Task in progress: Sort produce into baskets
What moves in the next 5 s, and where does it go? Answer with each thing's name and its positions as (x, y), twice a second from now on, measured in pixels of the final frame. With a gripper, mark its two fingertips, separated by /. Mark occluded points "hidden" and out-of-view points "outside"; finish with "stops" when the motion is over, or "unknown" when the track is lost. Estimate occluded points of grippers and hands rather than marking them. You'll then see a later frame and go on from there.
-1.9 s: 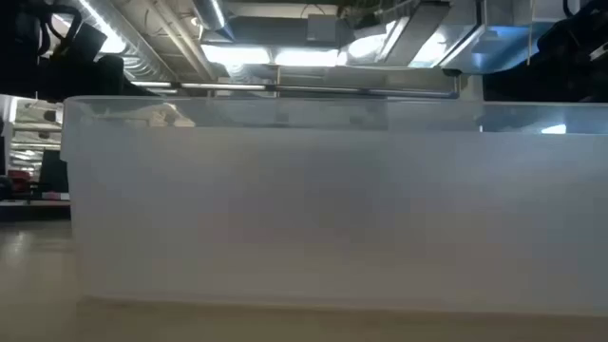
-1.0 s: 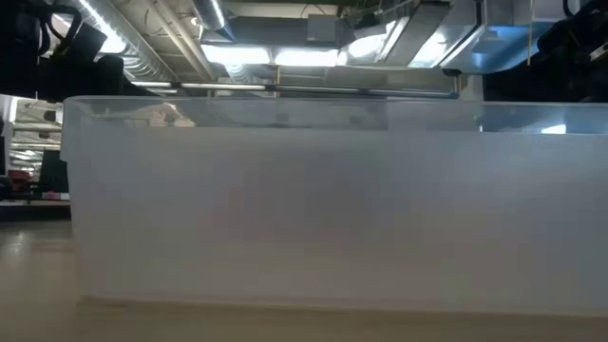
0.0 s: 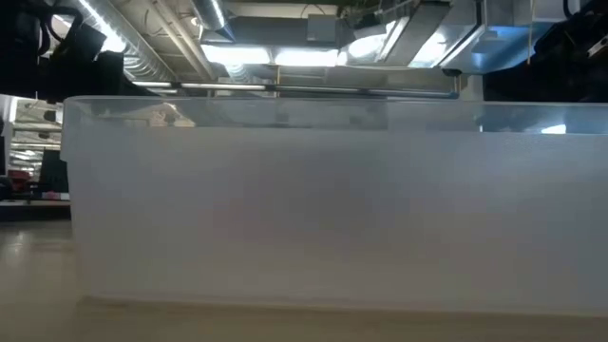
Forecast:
robot's left gripper: (163, 100)/(163, 100) (164, 99)/(164, 98) (164, 98)/(165, 98) (164, 98)/(165, 98) (164, 98)/(165, 98) (166, 96)/(166, 95) (165, 54)/(165, 54) (165, 53)/(165, 52) (173, 55)/(172, 55) (178, 69)/(178, 68) (178, 68)/(178, 68)
robot's right gripper: (488, 79)/(487, 82) (487, 78)/(485, 81) (488, 83)/(486, 85) (486, 79)/(476, 94) (456, 88)/(454, 107) (419, 74)/(420, 96) (383, 93)/(387, 109) (351, 135)/(354, 144) (352, 157)/(353, 163) (346, 181)/(349, 183) (347, 191)/(350, 191)

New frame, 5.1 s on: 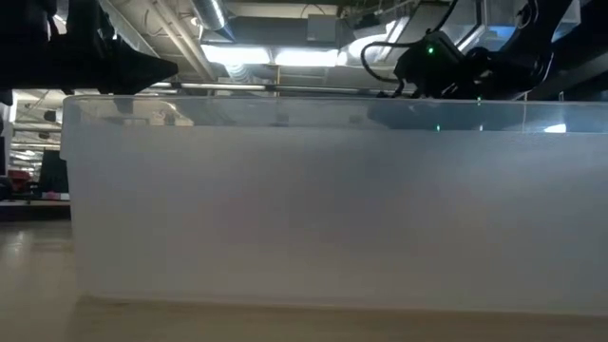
robot's left gripper: (178, 68)/(178, 68) (178, 69)/(178, 68) (178, 69)/(178, 68) (178, 69)/(178, 68) (178, 69)/(178, 68) (178, 69)/(178, 68) (178, 70)/(178, 70) (178, 70)/(178, 69) (178, 69)/(178, 69) (179, 73)/(176, 62) (206, 83)/(204, 63)
robot's right gripper: (347, 185)/(349, 185) (373, 137)/(380, 138) (400, 147)/(411, 147) (405, 177)/(418, 179) (406, 197)/(419, 198) (401, 190)/(420, 191) (383, 129)/(396, 137) (370, 114)/(380, 123) (362, 102)/(364, 119) (346, 111)/(346, 130) (345, 116)/(347, 134)

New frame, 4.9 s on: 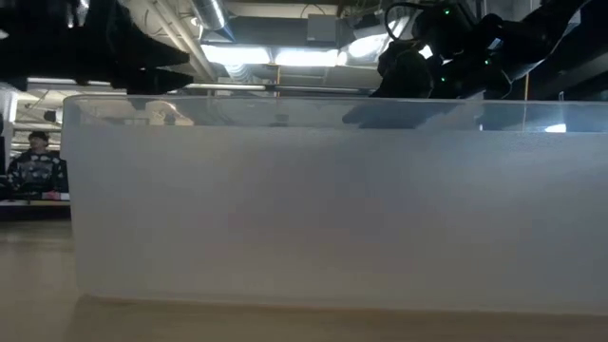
robot's left gripper: (196, 80)/(193, 60) (251, 107)/(258, 90) (291, 150)/(305, 133) (297, 190)/(318, 177) (297, 214)/(320, 203) (307, 215)/(323, 211) (318, 209)/(322, 210) (322, 196)/(330, 198) (335, 207)/(341, 212) (339, 205)/(344, 210) (343, 174)/(347, 173)
robot's right gripper: (345, 115)/(346, 133) (346, 119)/(348, 136) (357, 142)/(360, 155) (371, 164)/(374, 173) (371, 164)/(374, 173) (370, 163)/(373, 172) (370, 191)/(373, 197) (367, 196)/(368, 201) (355, 210)/(358, 213) (355, 213)/(356, 215) (345, 185)/(344, 187)

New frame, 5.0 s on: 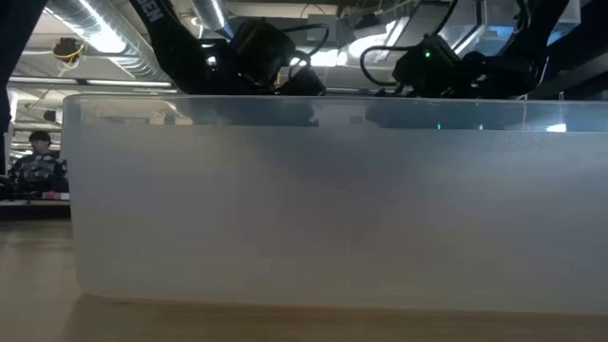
robot's left gripper: (343, 174)/(347, 173) (344, 176)/(346, 174) (326, 169)/(329, 166) (249, 115)/(256, 115) (200, 141)/(211, 144) (184, 181)/(196, 185) (185, 190)/(197, 194) (183, 189)/(197, 194) (206, 158)/(220, 160) (265, 122)/(269, 111) (300, 159)/(305, 152)
robot's right gripper: (345, 185)/(344, 187) (342, 180)/(342, 182) (364, 175)/(362, 181) (397, 190)/(402, 190) stops

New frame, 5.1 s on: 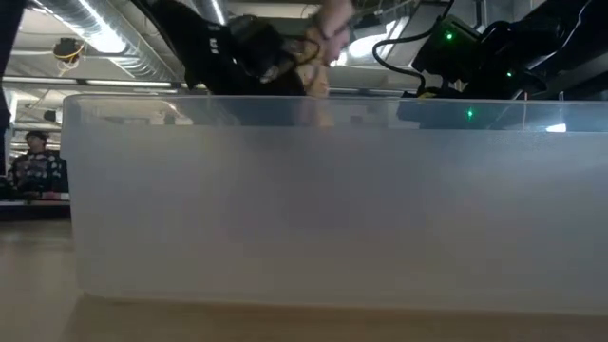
robot's left gripper: (304, 173)/(309, 167) (304, 213)/(308, 214) (302, 222)/(302, 224) (304, 190)/(304, 191) (299, 103)/(296, 97) (269, 76)/(261, 65) (263, 157)/(254, 146) (274, 144)/(259, 117) (299, 121)/(299, 108) (272, 156)/(270, 147) (266, 161)/(263, 153)
robot's right gripper: (396, 190)/(402, 190) (396, 190)/(402, 190) (396, 190)/(402, 190) (397, 191)/(403, 190) (396, 190)/(402, 190) (396, 190)/(402, 189) (397, 191)/(402, 191) (397, 190)/(402, 190) (397, 190)/(402, 191) (447, 139)/(449, 145) (531, 121)/(537, 131)

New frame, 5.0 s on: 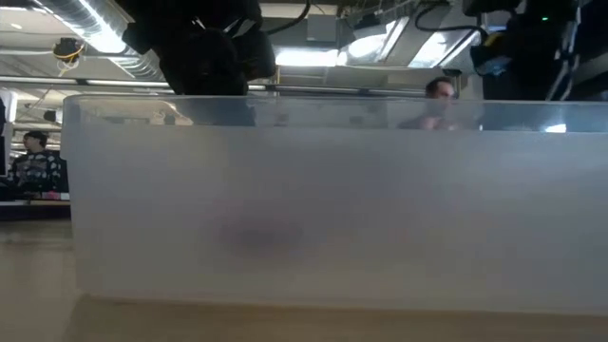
robot's right gripper: (531, 121)/(537, 131) (571, 122)/(580, 132) (564, 130)/(574, 136) (583, 148)/(589, 147) outside outside outside (597, 174)/(590, 169) (495, 134)/(497, 130) (444, 144)/(452, 142) (424, 156)/(435, 156)

